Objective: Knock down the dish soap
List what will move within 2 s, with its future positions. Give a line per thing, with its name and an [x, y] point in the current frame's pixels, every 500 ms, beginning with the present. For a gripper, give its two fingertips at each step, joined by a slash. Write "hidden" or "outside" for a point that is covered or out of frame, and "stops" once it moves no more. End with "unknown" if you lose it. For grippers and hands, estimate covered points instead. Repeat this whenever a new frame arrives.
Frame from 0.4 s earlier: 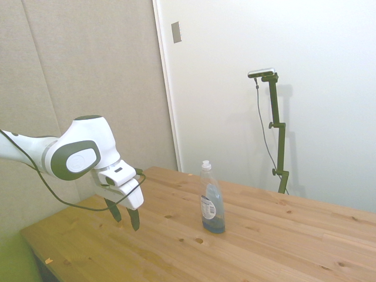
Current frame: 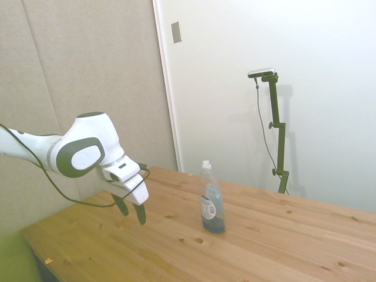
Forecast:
dish soap bottle: [212, 203] [212, 203] [212, 203] [215, 202] [225, 199]
gripper: [141, 221]/[126, 213] [169, 208]/[157, 203] [186, 206]/[180, 204] [200, 195]/[199, 194] [215, 186]/[215, 186]

